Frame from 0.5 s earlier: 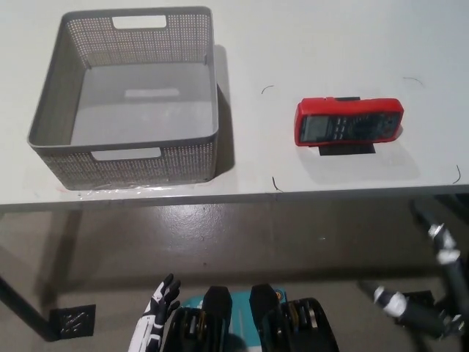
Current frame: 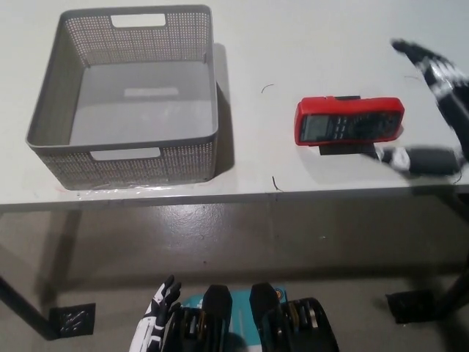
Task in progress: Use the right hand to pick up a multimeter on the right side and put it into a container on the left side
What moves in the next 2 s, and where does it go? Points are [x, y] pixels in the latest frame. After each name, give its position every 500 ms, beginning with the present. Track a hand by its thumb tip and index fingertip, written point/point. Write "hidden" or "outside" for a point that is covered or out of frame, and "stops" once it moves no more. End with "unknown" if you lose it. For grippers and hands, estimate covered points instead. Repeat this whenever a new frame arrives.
right robot hand: [363, 152]/[394, 44] [327, 104]/[340, 31] [335, 124]/[343, 79] [345, 135]/[352, 97] [346, 140]/[349, 99]

